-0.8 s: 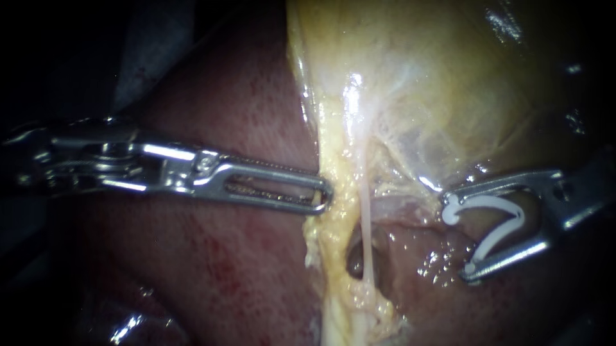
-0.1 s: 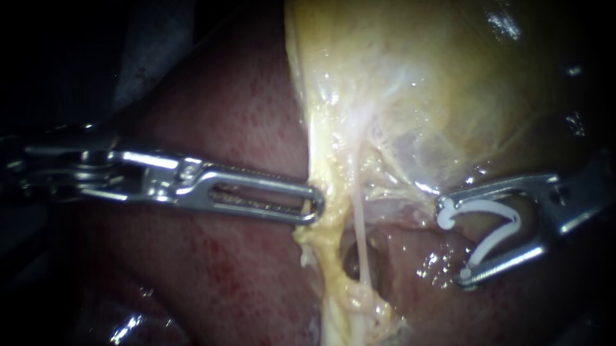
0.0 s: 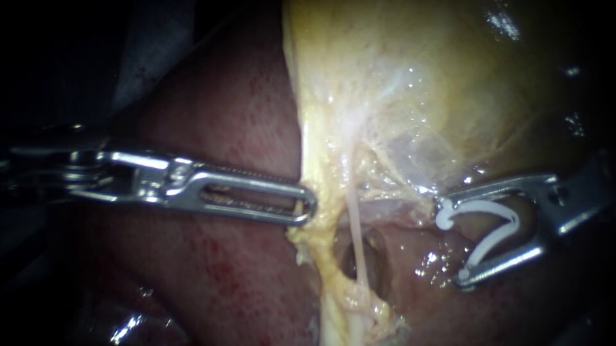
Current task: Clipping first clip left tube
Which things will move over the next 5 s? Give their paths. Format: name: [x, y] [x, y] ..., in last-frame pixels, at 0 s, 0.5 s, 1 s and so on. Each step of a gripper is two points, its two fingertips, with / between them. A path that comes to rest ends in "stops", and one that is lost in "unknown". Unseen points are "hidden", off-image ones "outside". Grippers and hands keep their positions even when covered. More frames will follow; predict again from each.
white surgical clip: [478, 234] [460, 237] [430, 245] [394, 254] [377, 256] [365, 259] [358, 263] [349, 266] [334, 277] [319, 292] [318, 299]
yellowish cystic duct: [320, 239] [309, 238] [305, 238] [308, 240] stops
left gripper: [317, 205]/[310, 207] [302, 201]/[295, 202] [295, 200]/[289, 201] [300, 203]/[293, 205] [301, 204]/[295, 206] [302, 205]/[295, 207] [303, 205]/[296, 207] [304, 207]/[298, 208] stops
right gripper: [436, 202]/[456, 283] [417, 205]/[437, 287] [388, 214]/[405, 294] [355, 225]/[366, 301] [340, 229]/[348, 302] [330, 234]/[335, 306] [323, 236]/[328, 309] [315, 239]/[321, 312] [302, 251]/[308, 322] [287, 268]/[295, 335] [286, 279]/[294, 340]

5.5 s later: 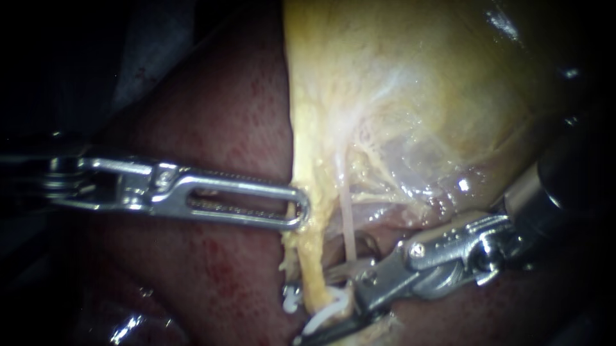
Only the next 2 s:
right gripper: [284, 290]/[294, 344] [287, 283]/[295, 337] [288, 277]/[295, 331] [285, 292]/[288, 318] [285, 293]/[289, 308]

